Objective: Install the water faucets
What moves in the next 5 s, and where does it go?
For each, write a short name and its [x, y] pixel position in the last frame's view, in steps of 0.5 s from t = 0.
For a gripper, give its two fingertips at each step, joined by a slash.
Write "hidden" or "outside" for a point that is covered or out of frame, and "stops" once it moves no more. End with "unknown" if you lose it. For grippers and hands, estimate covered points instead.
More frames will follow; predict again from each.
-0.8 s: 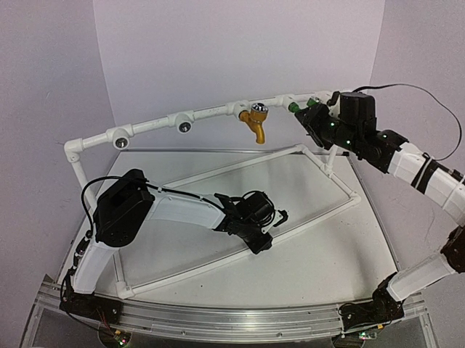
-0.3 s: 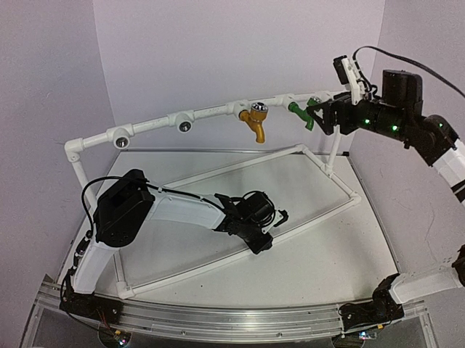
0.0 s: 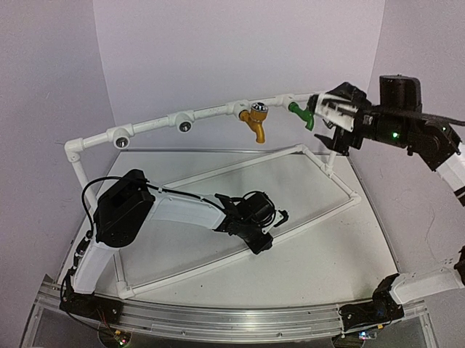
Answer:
left gripper: [267, 249]/[270, 240] [267, 249]/[271, 240] [267, 249]/[271, 240] [267, 249]/[271, 240] [267, 249]/[271, 240] [267, 249]/[271, 240] [268, 249]/[272, 240] [268, 249]/[272, 240] [268, 249]/[272, 240] [268, 250]/[272, 241] [253, 231]/[259, 224]
right gripper: [311, 102]/[315, 135] [305, 114]/[309, 117] [302, 120]/[307, 111] [304, 121]/[307, 112] [306, 123]/[311, 111] [308, 128]/[320, 100] [302, 125]/[304, 107] [298, 121]/[303, 112] [298, 119]/[306, 115] [313, 131]/[319, 129] [332, 140]/[336, 138]

